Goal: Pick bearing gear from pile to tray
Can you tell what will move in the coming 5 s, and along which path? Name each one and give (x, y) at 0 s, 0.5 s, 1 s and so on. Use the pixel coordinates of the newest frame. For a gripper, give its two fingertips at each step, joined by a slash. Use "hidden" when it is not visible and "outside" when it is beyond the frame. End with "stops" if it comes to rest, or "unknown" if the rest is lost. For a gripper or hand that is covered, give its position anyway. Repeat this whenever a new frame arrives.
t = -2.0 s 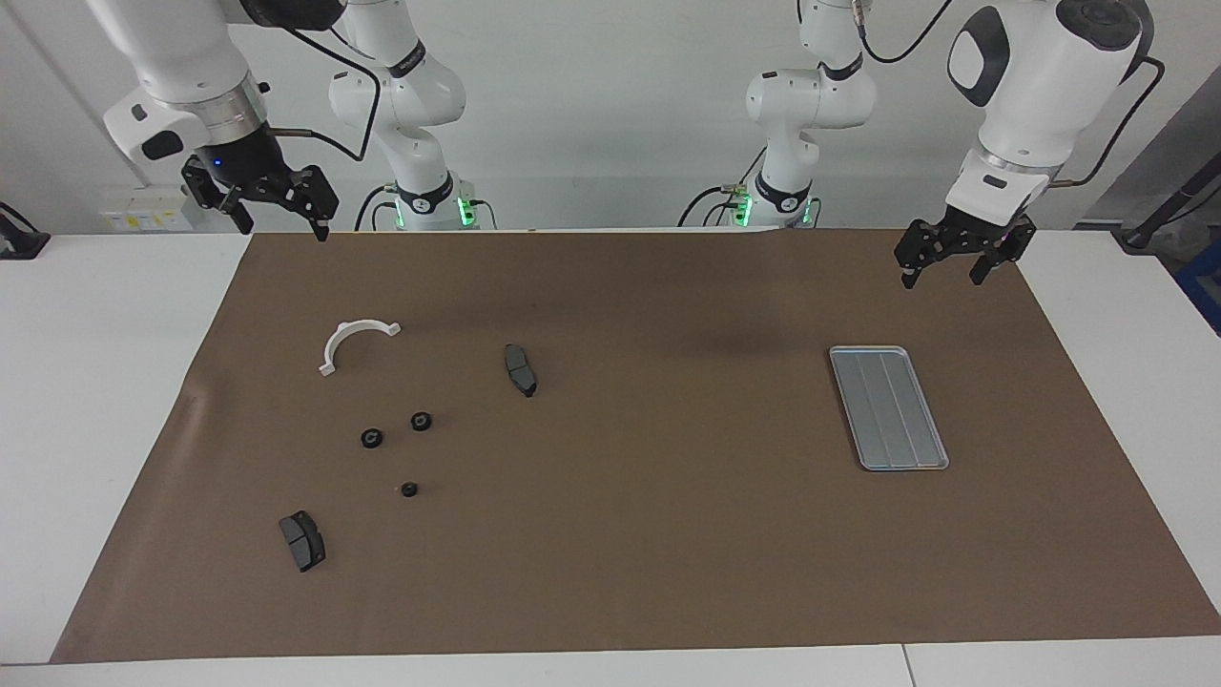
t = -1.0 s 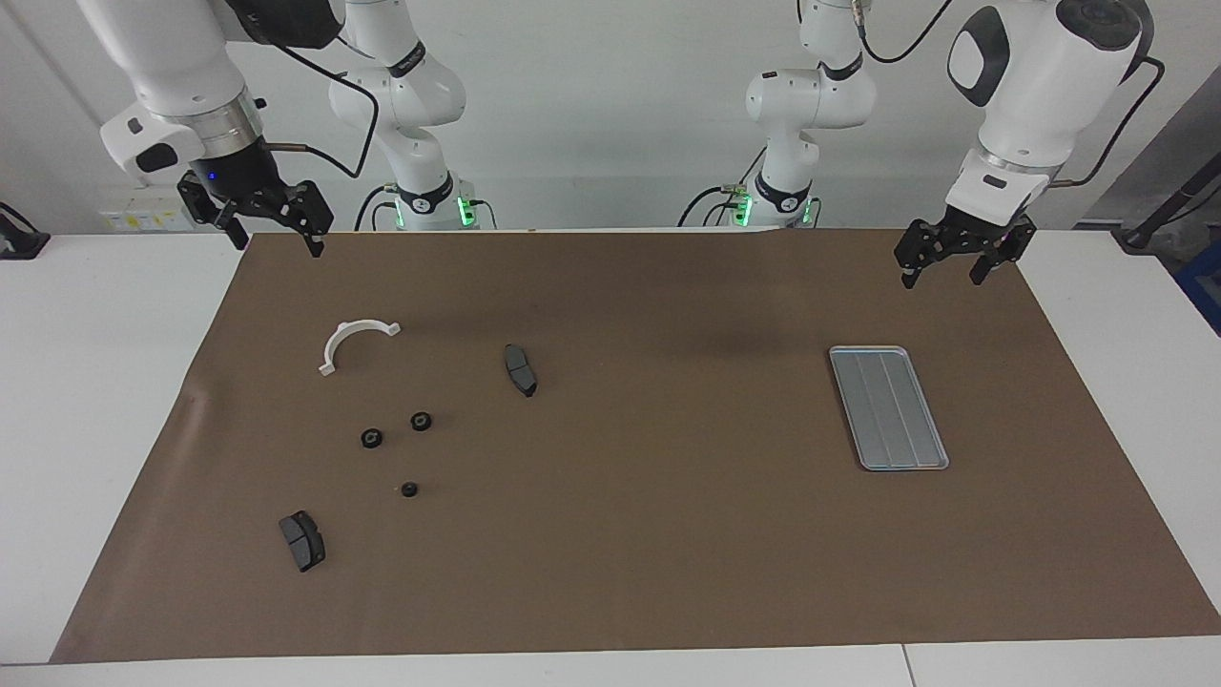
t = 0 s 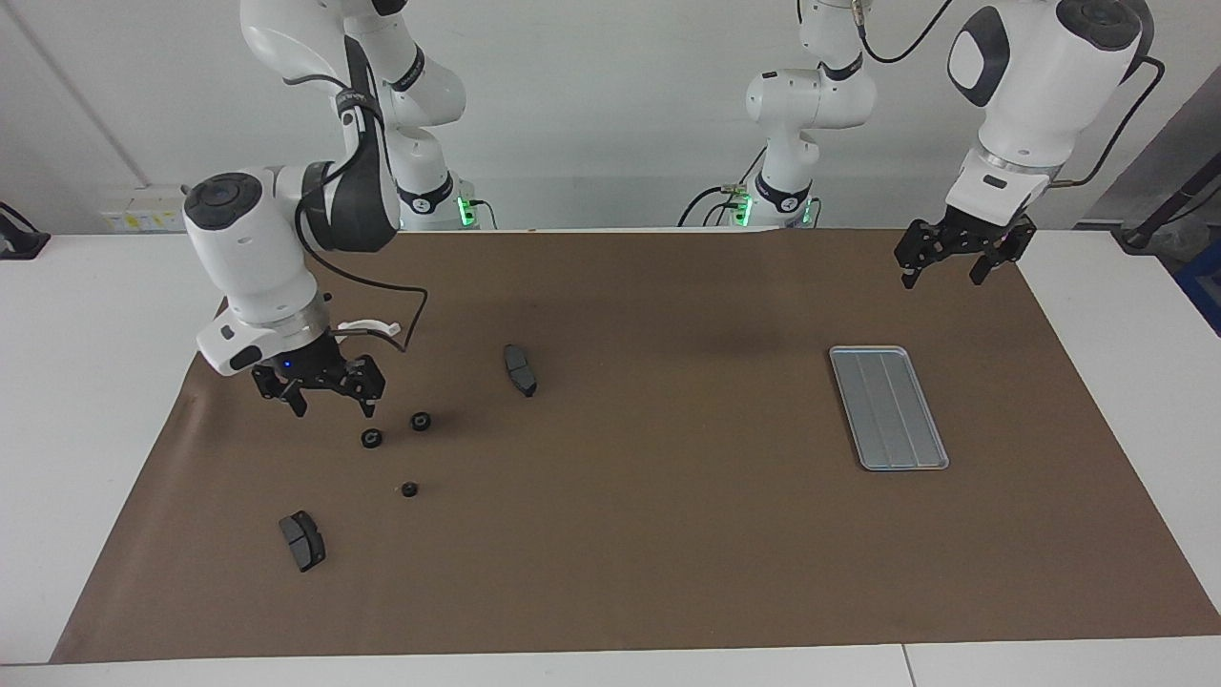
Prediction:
small black bearing gear: (408, 489) (408, 489) (408, 489) (408, 489) (408, 489) (408, 489) (408, 489) (405, 490) (462, 445) (577, 414) (655, 396)
robot's right gripper: (304, 411)/(367, 412) (334, 448)/(396, 446) (342, 477)/(401, 475) (372, 493)/(429, 490) (387, 493)/(426, 491) (389, 491)/(424, 489) (393, 491)/(412, 490) (396, 490)/(410, 489) (456, 442)/(470, 443) (579, 412)/(592, 413) (654, 398)/(667, 399)

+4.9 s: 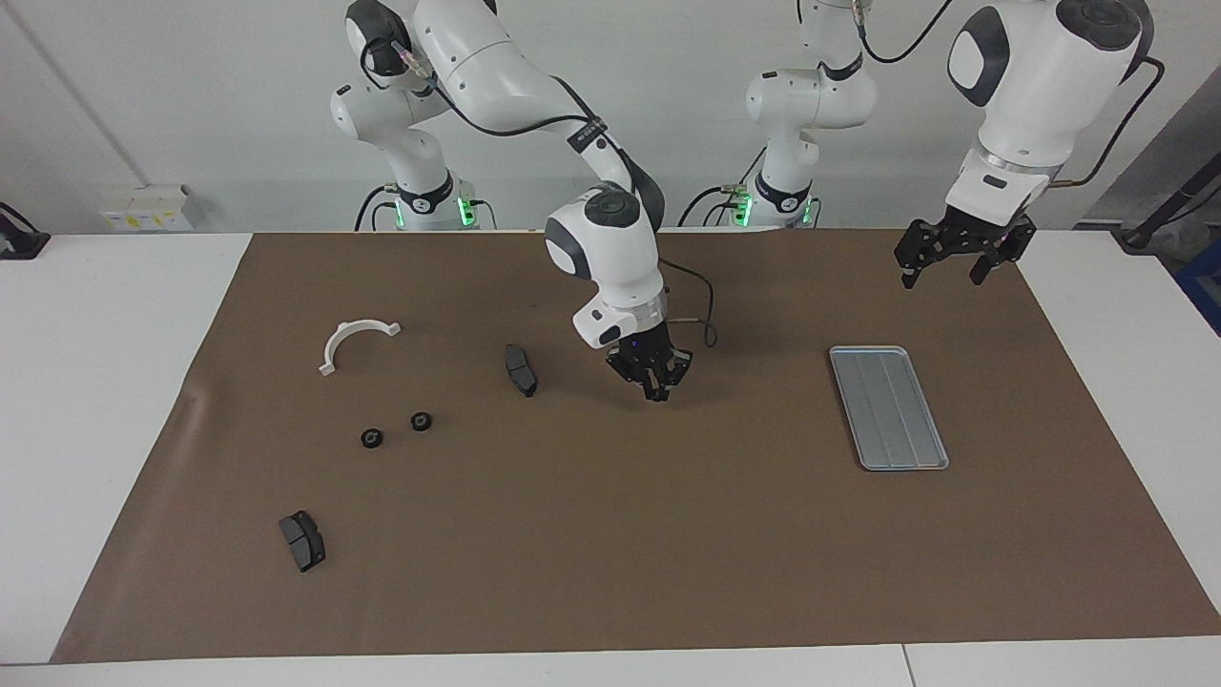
robot's left gripper: (912, 282)/(976, 278) (912, 282)/(976, 278) (912, 282)/(976, 278) (912, 282)/(976, 278) (909, 283)/(974, 279) (845, 288)/(906, 291) (701, 332)/(759, 330) (630, 392)/(685, 387) (631, 429)/(683, 423) (631, 422)/(680, 417) (634, 415)/(665, 413)
robot's right gripper: (652, 397)/(664, 399) (646, 402)/(660, 404) (573, 406)/(624, 416) (424, 426)/(482, 433) (384, 423)/(440, 421) (391, 421)/(439, 419) (402, 419)/(441, 417) (412, 418)/(437, 417) (415, 418)/(434, 418) (404, 415)/(423, 416) (411, 401)/(430, 403)

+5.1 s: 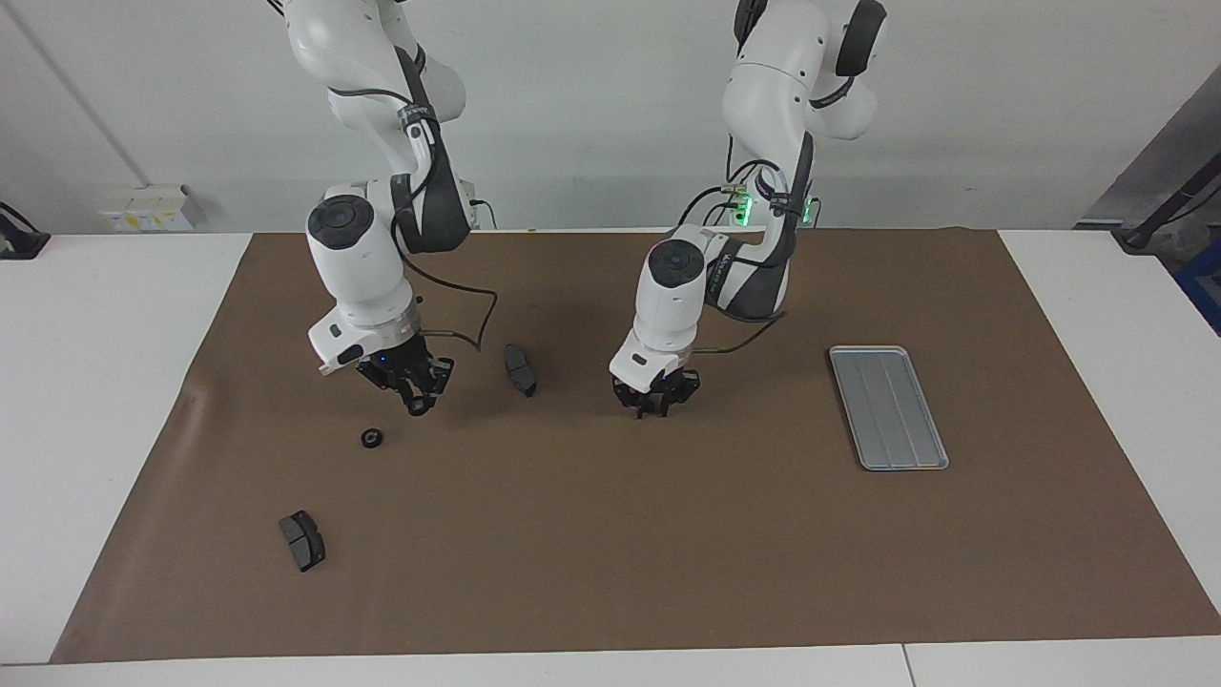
small black bearing gear: (647, 405) (647, 405) (650, 407) (674, 417) (805, 444) (877, 443) (886, 435) stops
black bearing gear: (418, 406) (418, 406) (417, 406) (439, 404) (550, 396) (613, 401) (623, 408) stops
robot's left gripper: (638, 415)/(662, 413) (641, 414)/(661, 412) (641, 411)/(654, 410) (660, 420)/(673, 418) (812, 455)/(826, 454) (889, 442)/(904, 443) (878, 438)/(901, 439) (841, 443)/(879, 445) (688, 420)/(725, 418) (625, 407)/(662, 407) (614, 409)/(651, 411)
robot's right gripper: (410, 401)/(430, 403) (410, 401)/(430, 403) (409, 401)/(428, 403) (427, 399)/(447, 402) (549, 391)/(567, 394) (622, 396)/(639, 400) (606, 400)/(641, 408) (490, 406)/(543, 419) (353, 429)/(413, 423) (333, 441)/(389, 430) (348, 437)/(400, 426)

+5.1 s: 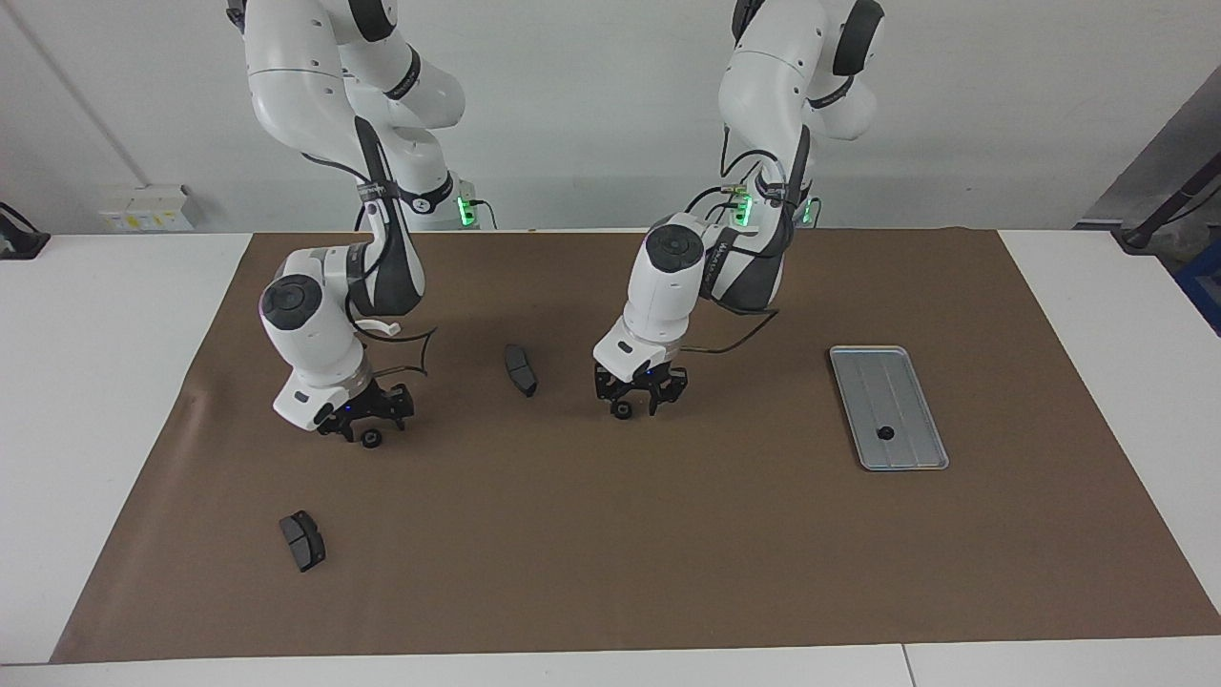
black bearing gear: (622, 408) (622, 408) (622, 408) (622, 408) (627, 410) (707, 437) (834, 444) (885, 409) (881, 389) stops
black bearing gear: (372, 437) (375, 437) (377, 437) (376, 433) (419, 413) (486, 401) (567, 397) (612, 399) stops
robot's left gripper: (613, 410)/(649, 412) (604, 409)/(640, 412) (605, 410)/(639, 412) (608, 409)/(634, 411) (612, 410)/(631, 411) (685, 442)/(705, 440) (854, 447)/(875, 447) (894, 399)/(914, 402) (870, 383)/(893, 387) (831, 395)/(880, 398) (692, 382)/(740, 382)
robot's right gripper: (351, 437)/(399, 427) (363, 436)/(392, 430) (367, 435)/(389, 430) (368, 434)/(388, 431) (401, 402)/(421, 403) (467, 394)/(486, 397) (570, 391)/(587, 395) (609, 396)/(626, 400) (579, 397)/(627, 409) (458, 398)/(515, 409) (350, 343)/(413, 354)

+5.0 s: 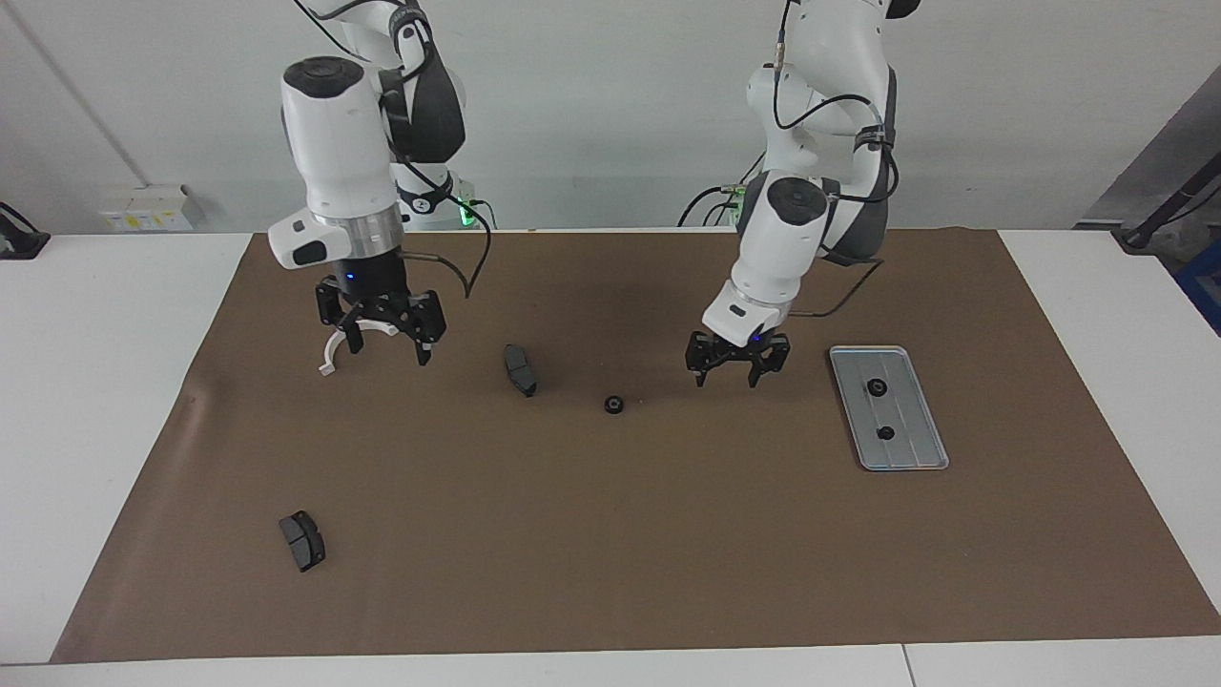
black bearing gear: (612, 405) (612, 405) (612, 405) (612, 405) (612, 405) (612, 405) (612, 405) (612, 405) (612, 405) (691, 439) (834, 428)
robot's left gripper: (700, 383)/(748, 384) (621, 398)/(668, 397) (605, 405)/(650, 404) (600, 410)/(642, 409) (596, 410)/(636, 409) (595, 413)/(633, 412) (596, 412)/(631, 412) (597, 411)/(627, 411) (600, 410)/(619, 410) (682, 448)/(702, 445) (840, 438)/(862, 437)
robot's right gripper: (357, 348)/(419, 359) (275, 295)/(342, 307) (224, 271)/(293, 278) (230, 267)/(299, 273) (232, 266)/(300, 271) (236, 259)/(304, 265) (248, 257)/(317, 260) stops

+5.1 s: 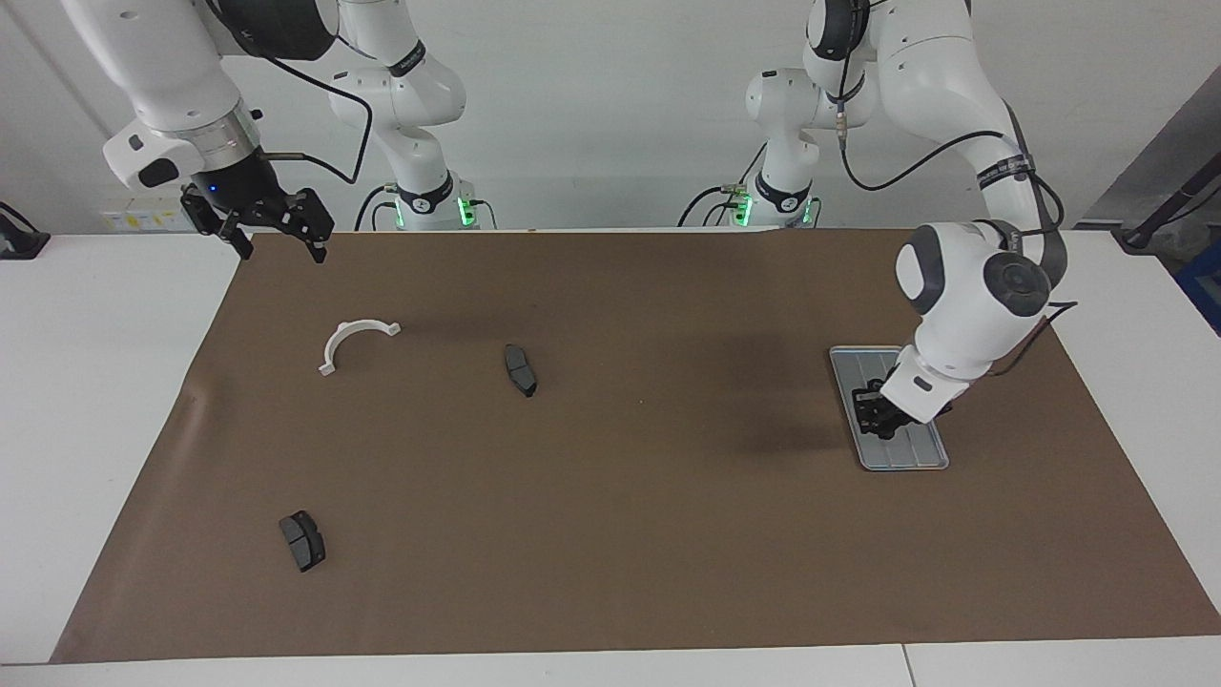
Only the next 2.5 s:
black bearing gear: (868, 422) (900, 406) stops
robot's left gripper: (868, 427)/(890, 427) (906, 413)/(926, 415) (892, 407)/(936, 412) (924, 340)/(986, 345) (952, 251)/(1020, 257) (946, 274)/(1013, 277)

